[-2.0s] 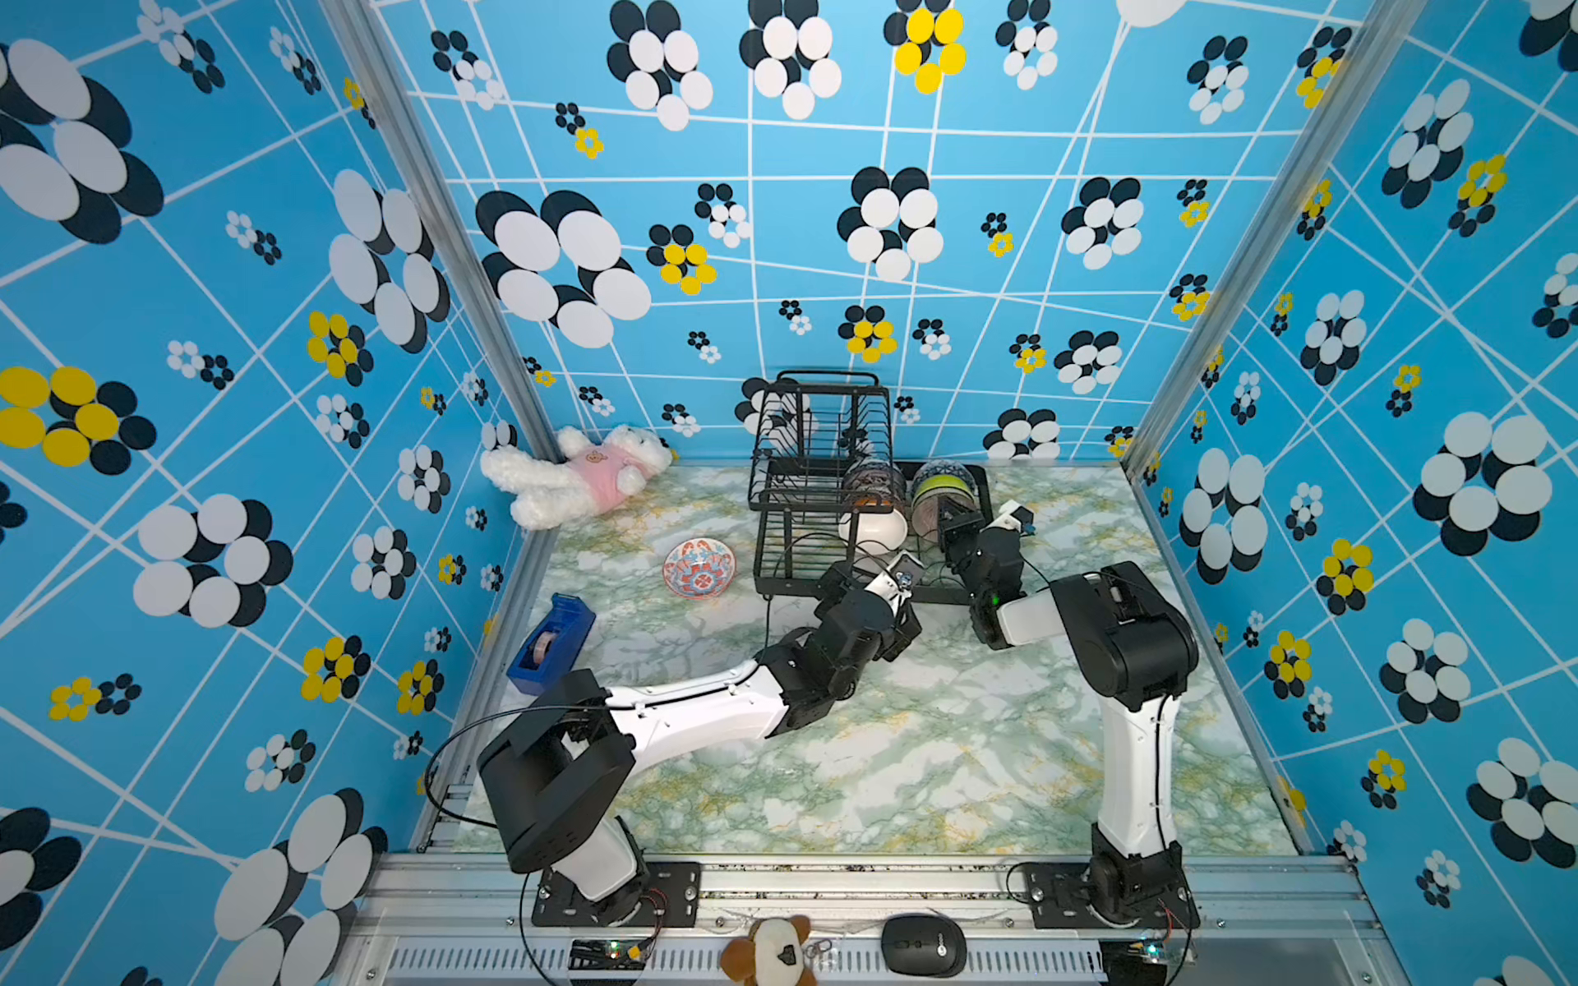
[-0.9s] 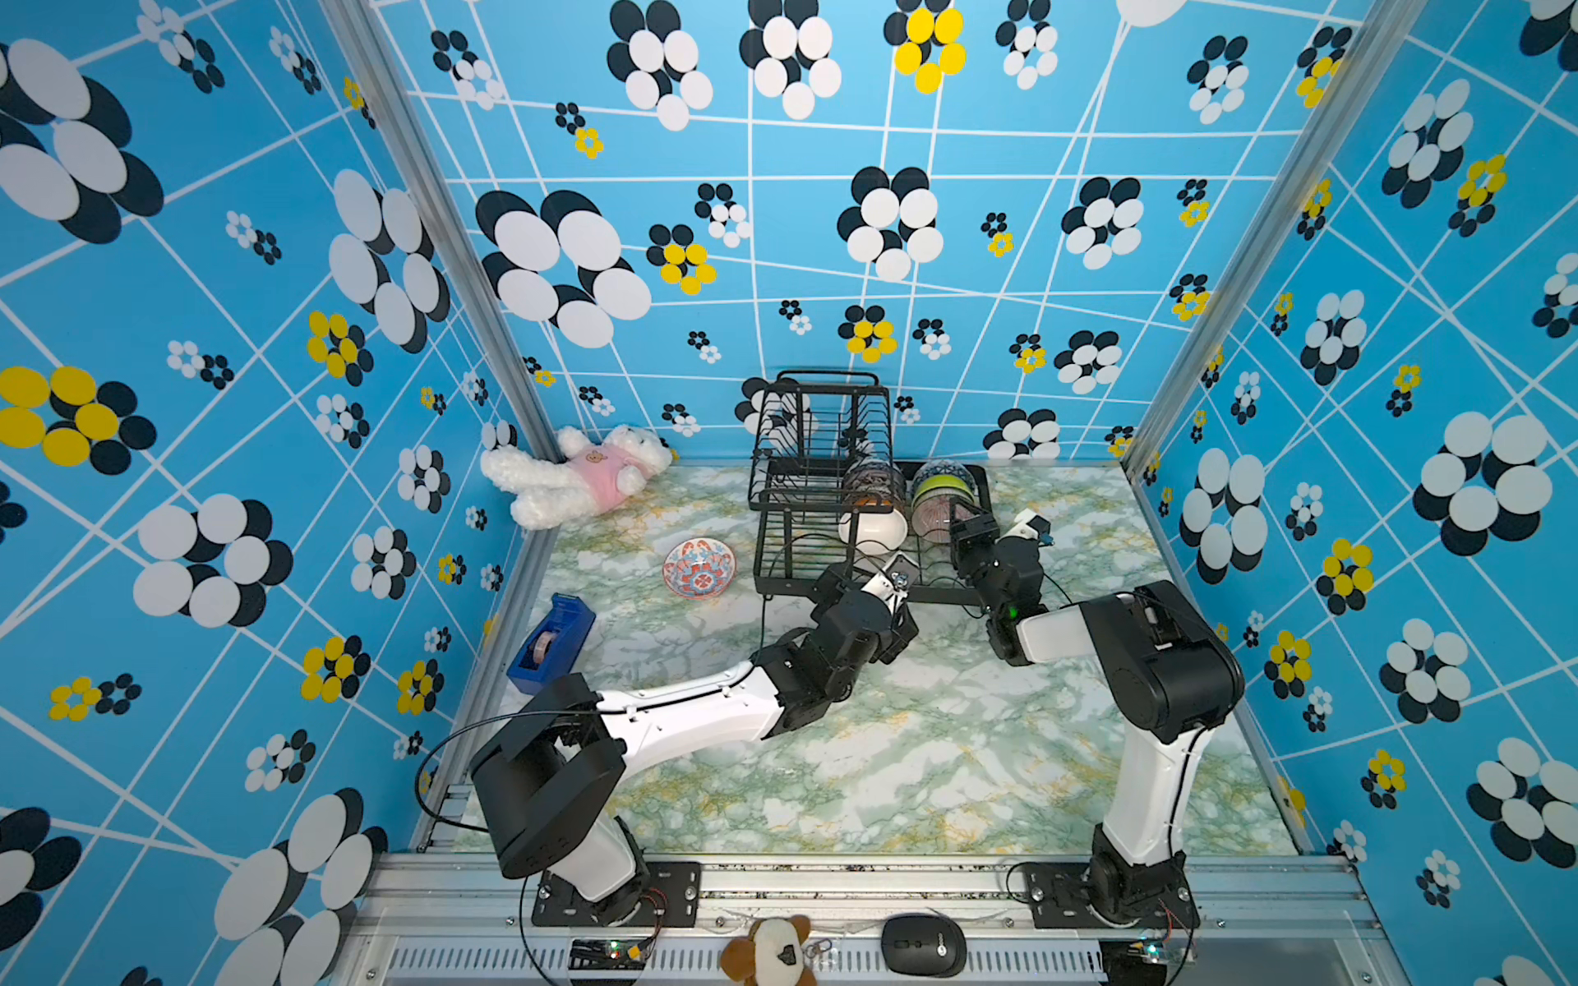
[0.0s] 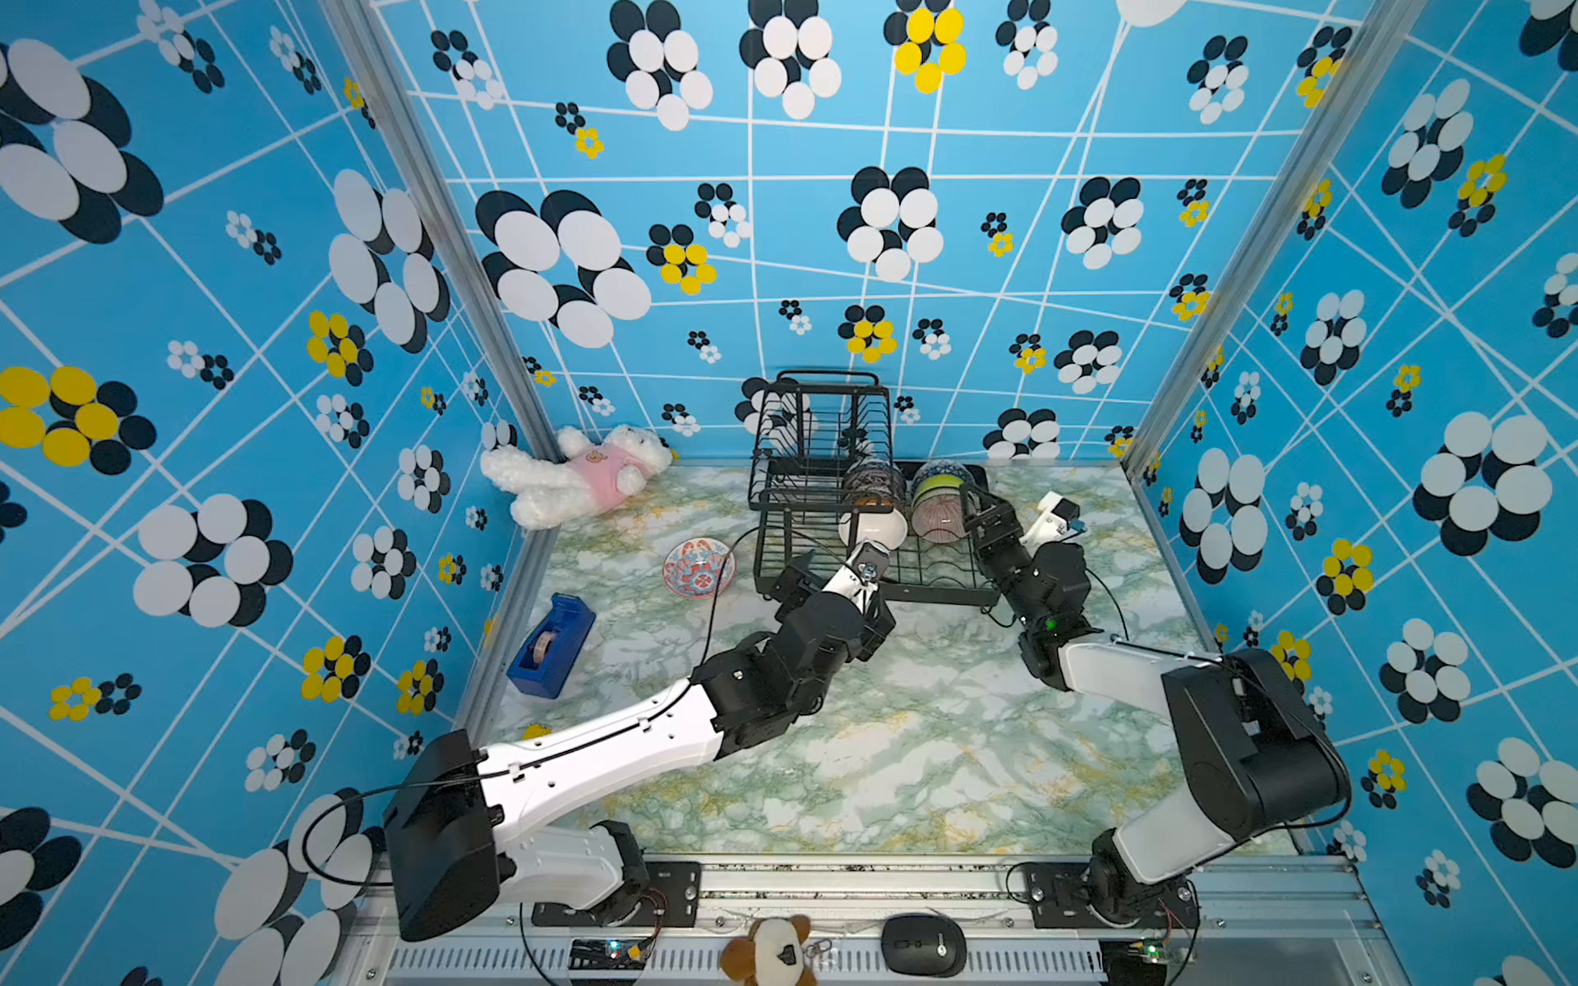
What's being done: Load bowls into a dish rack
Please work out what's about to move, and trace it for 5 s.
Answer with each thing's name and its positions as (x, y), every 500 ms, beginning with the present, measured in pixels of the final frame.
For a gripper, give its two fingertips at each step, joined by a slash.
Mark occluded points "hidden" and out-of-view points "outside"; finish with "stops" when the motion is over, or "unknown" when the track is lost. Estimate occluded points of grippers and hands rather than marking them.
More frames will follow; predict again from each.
red and blue patterned bowl: (698, 564) (698, 564) (699, 563) (700, 562) (700, 566) (700, 574) (688, 568) (686, 545) (737, 513) (893, 490) (995, 502)
robot's left gripper: (815, 554)/(877, 594) (673, 542)/(745, 542) (678, 622)/(719, 586) (697, 629)/(717, 591) (689, 616)/(702, 590) (689, 609)/(691, 606) (674, 599)/(676, 596) (651, 578)/(654, 575) (682, 514)/(686, 512) (868, 486)/(872, 487) (967, 484)/(971, 486)
robot's right gripper: (964, 485)/(974, 518) (905, 515)/(950, 518) (846, 591)/(900, 564) (847, 610)/(900, 581) (846, 612)/(899, 583) (853, 606)/(909, 581) (878, 592)/(936, 580) (899, 578)/(956, 577) (976, 512)/(1025, 537) (1037, 461)/(1054, 518) (1106, 455)/(1088, 518)

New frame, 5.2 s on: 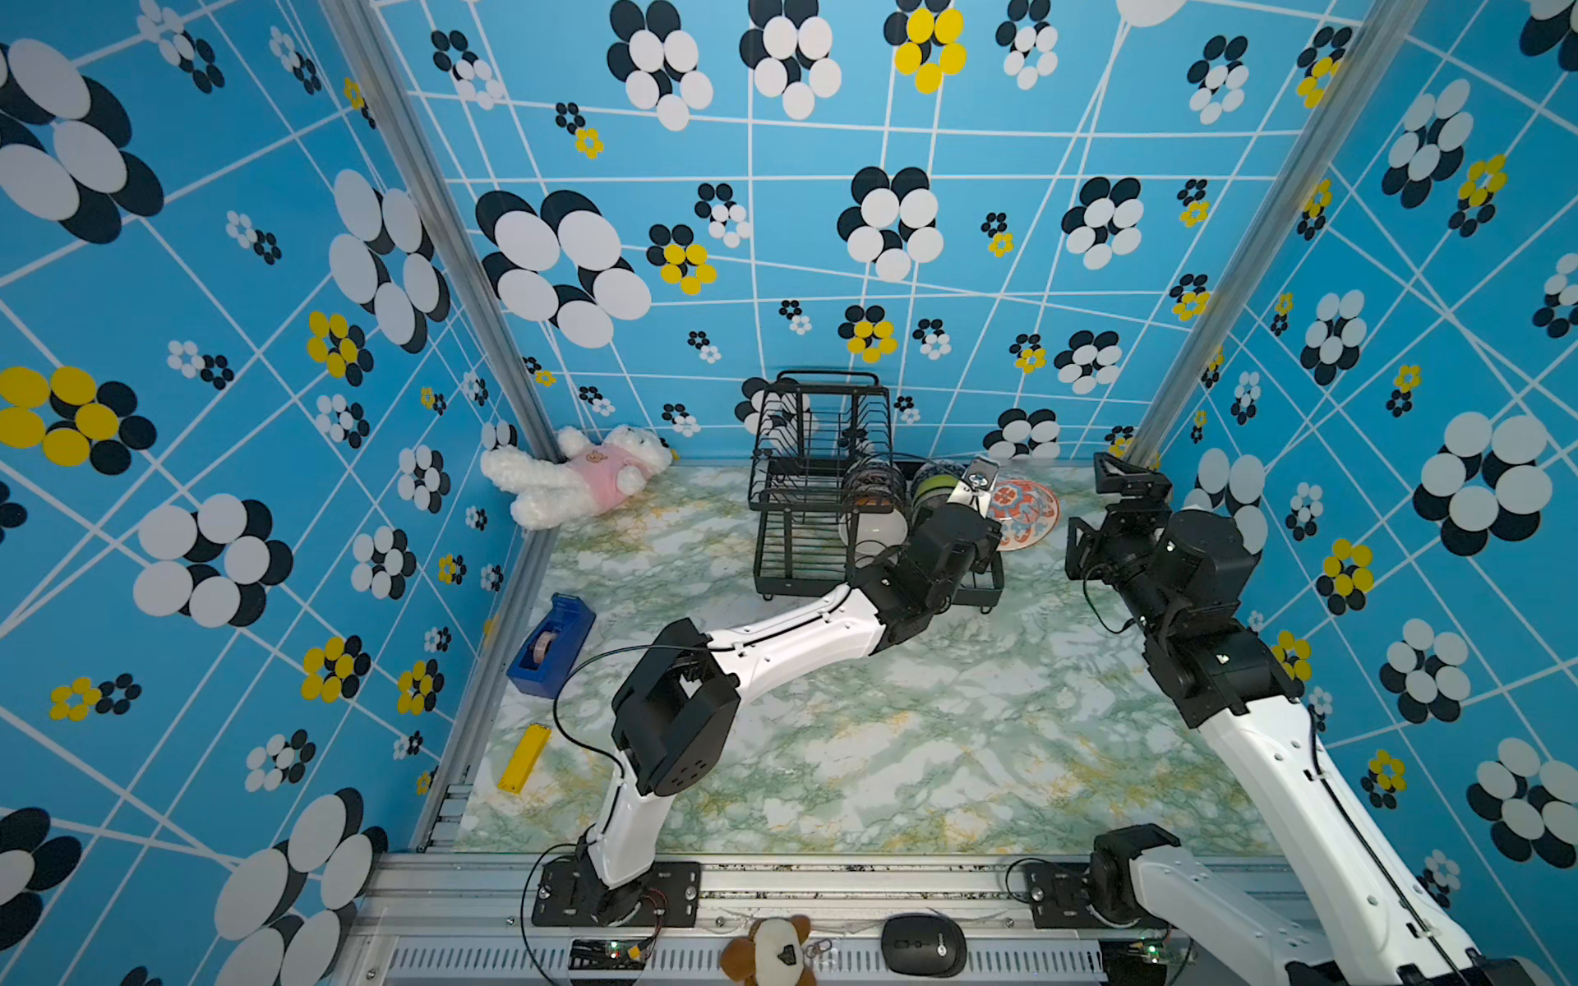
red and blue patterned bowl: (1016, 513) (1033, 528) (1035, 528) (1039, 523) (1042, 519) (1044, 512) (1047, 505) (1052, 499) (1055, 495) (1049, 496) (1026, 510)
robot's left gripper: (973, 497)/(977, 498) (999, 514)/(1003, 516) (1008, 514)/(1012, 516) (1002, 517)/(1006, 519) (1011, 516)/(1028, 524) (999, 506)/(1044, 527) (971, 493)/(1041, 518) (945, 493)/(1014, 511) (921, 488)/(990, 506) (839, 435)/(915, 453) (642, 490)/(701, 464)
robot's right gripper: (1096, 456)/(1072, 518) (1068, 467)/(1045, 510) (1063, 484)/(1052, 498) (1055, 495)/(1052, 498) (1067, 489)/(1064, 492) (1074, 479)/(1071, 482) (1074, 476)/(1071, 479) (1082, 471)/(1079, 474) (1083, 468)/(1080, 471) (1068, 468)/(1067, 471) (1031, 489)/(1031, 491)

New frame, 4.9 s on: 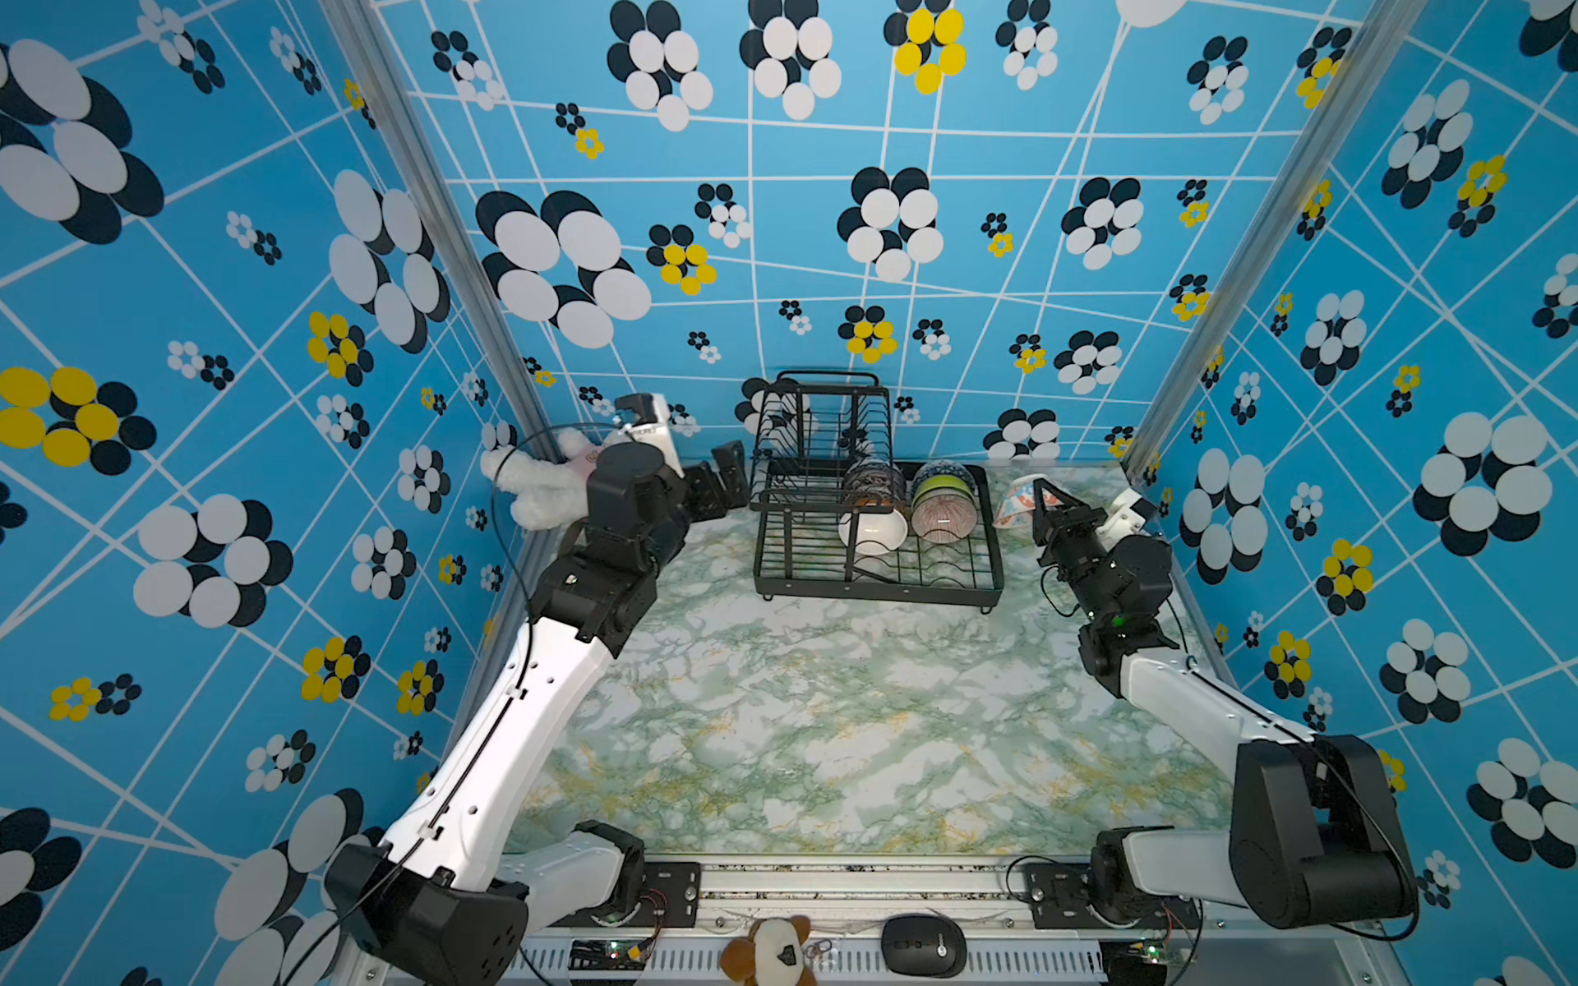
red and blue patterned bowl: (1033, 508) (998, 519) (963, 530) (944, 531) stops
robot's left gripper: (670, 464)/(738, 449) (668, 578)/(707, 540) (705, 614)/(736, 575) (736, 621)/(768, 584) stops
robot's right gripper: (1036, 481)/(1036, 484) (1000, 516)/(999, 518) (950, 520)/(950, 522) (933, 504)/(933, 506) (923, 508)/(924, 510) (927, 510)/(927, 512) (931, 513)/(931, 515) (936, 501)/(936, 503) (940, 506)/(940, 509) stops

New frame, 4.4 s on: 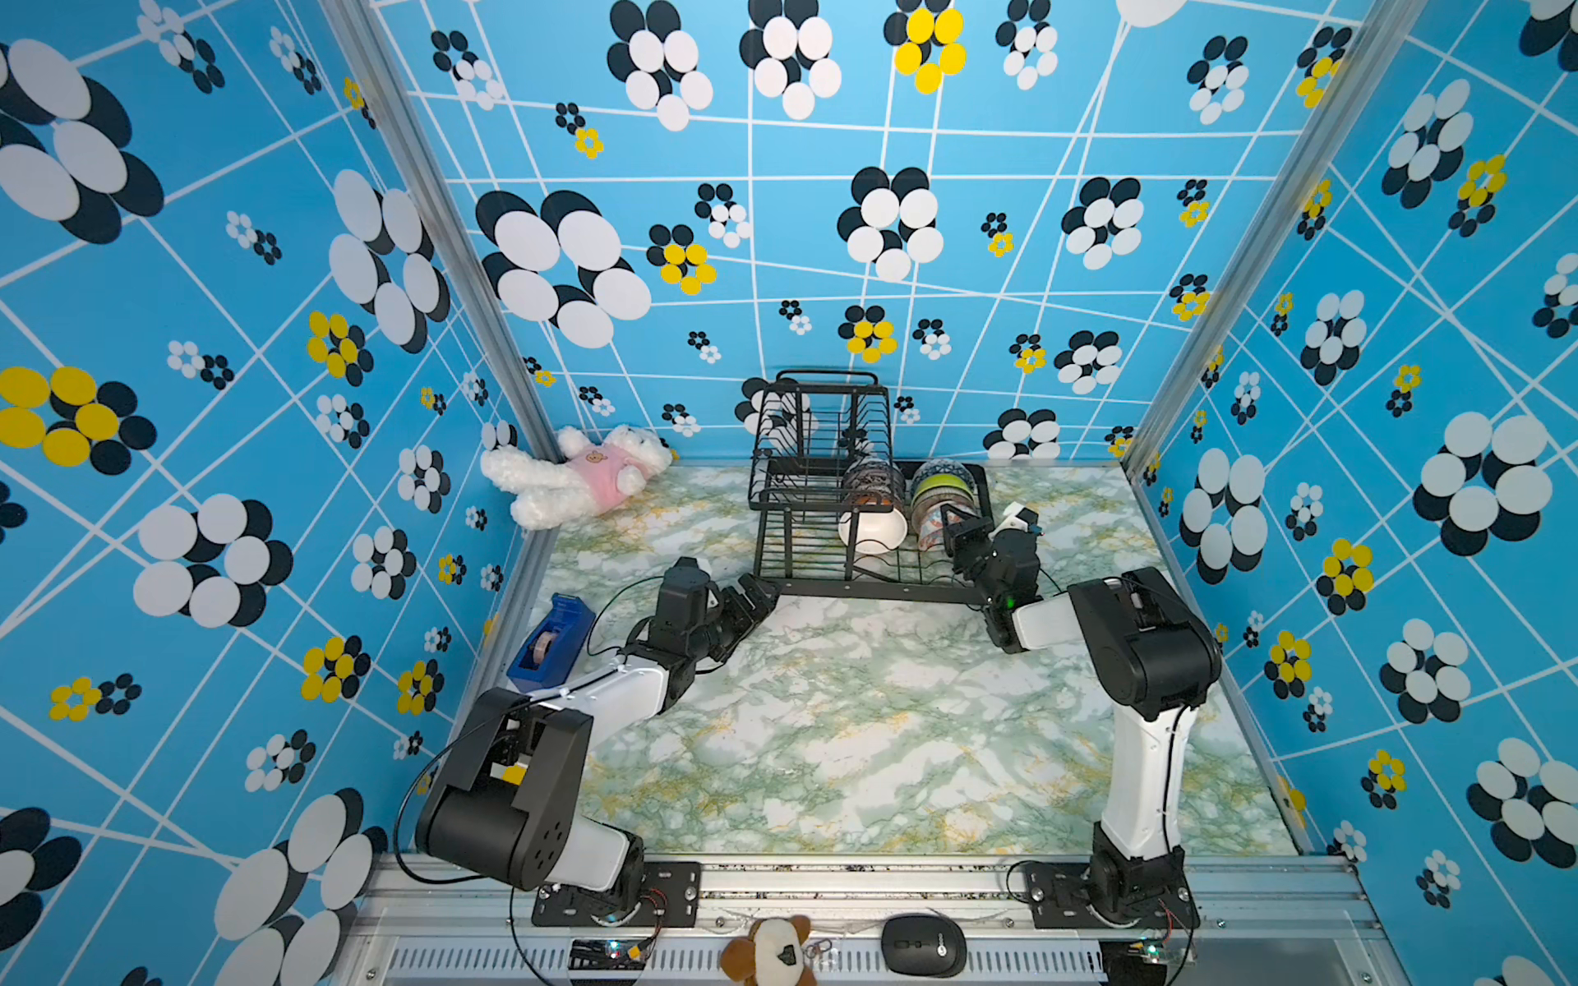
robot's left gripper: (747, 624)/(779, 588) (746, 618)/(778, 583) (744, 616)/(776, 581) (741, 615)/(774, 581) (741, 616)/(773, 581) (741, 616)/(773, 581) (740, 616)/(773, 582) (738, 615)/(772, 581) (737, 617)/(771, 583) (733, 624)/(769, 590) (700, 612)/(750, 588)
robot's right gripper: (943, 507)/(944, 509) (943, 508)/(943, 515) (945, 510)/(945, 524) (946, 510)/(944, 528) (947, 509)/(942, 524) (949, 509)/(944, 520) (951, 511)/(944, 528) (952, 500)/(941, 526) (956, 502)/(940, 538) (973, 487)/(952, 538) (977, 487)/(997, 533)

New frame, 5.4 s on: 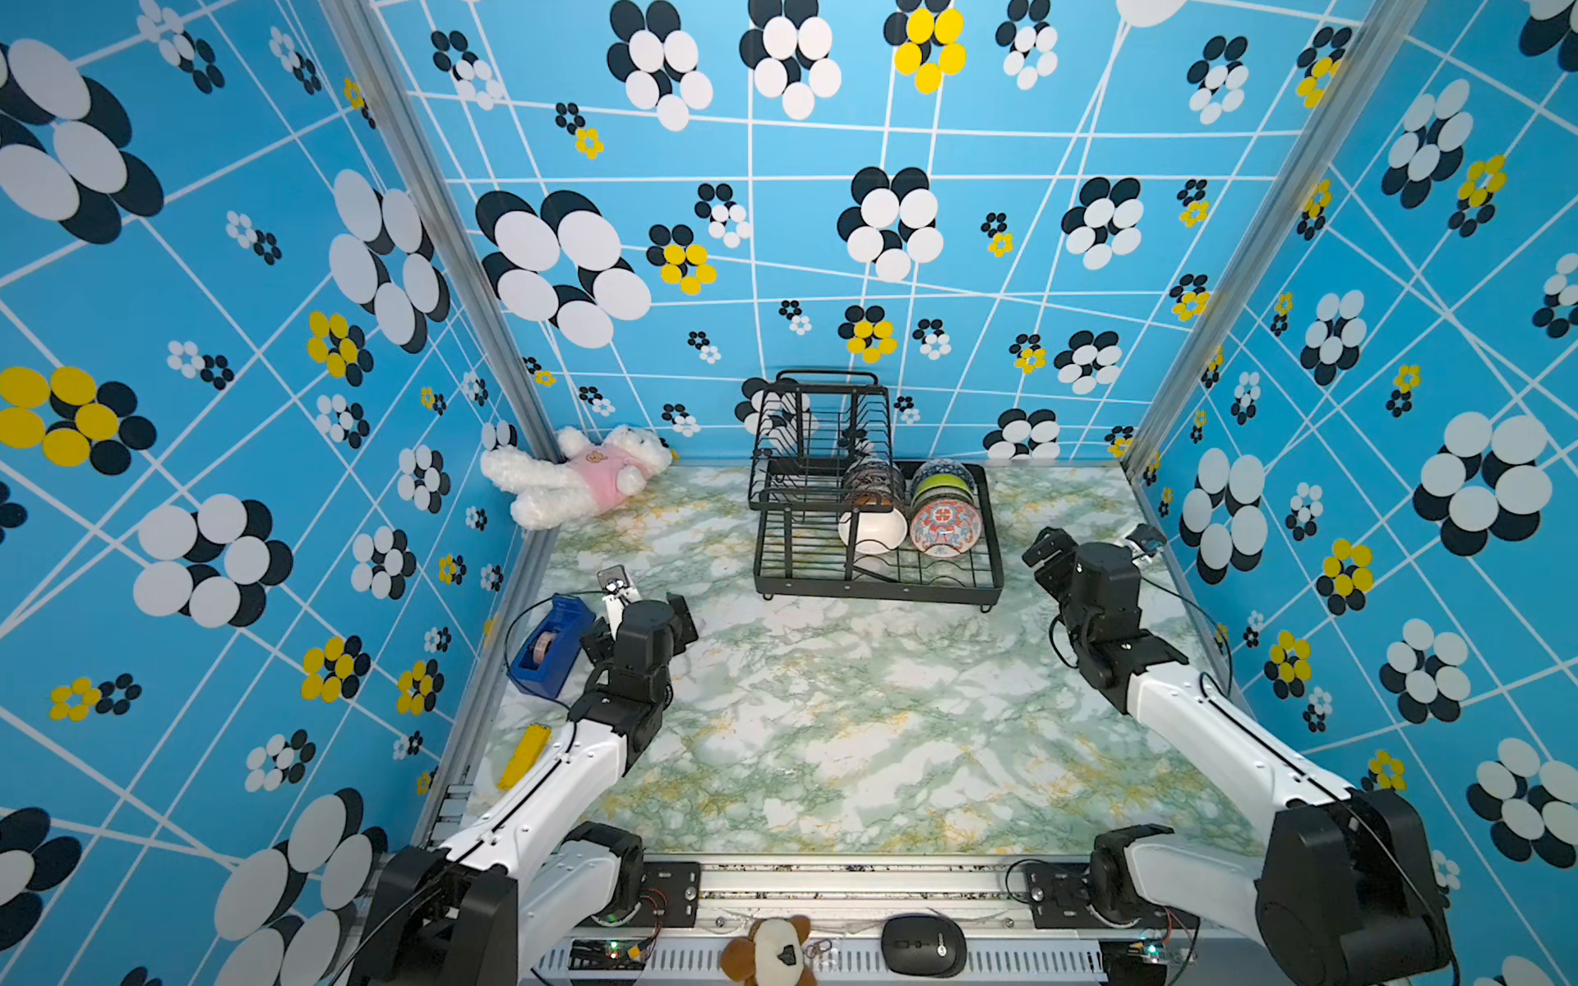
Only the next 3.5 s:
robot's right gripper: (1046, 534)/(1089, 576) (1062, 581)/(1128, 605) (1060, 592)/(1126, 613) (1057, 580)/(1123, 600) (1042, 585)/(1107, 599) (1031, 597)/(1096, 606) (1052, 584)/(1115, 599) (1046, 587)/(1109, 601)

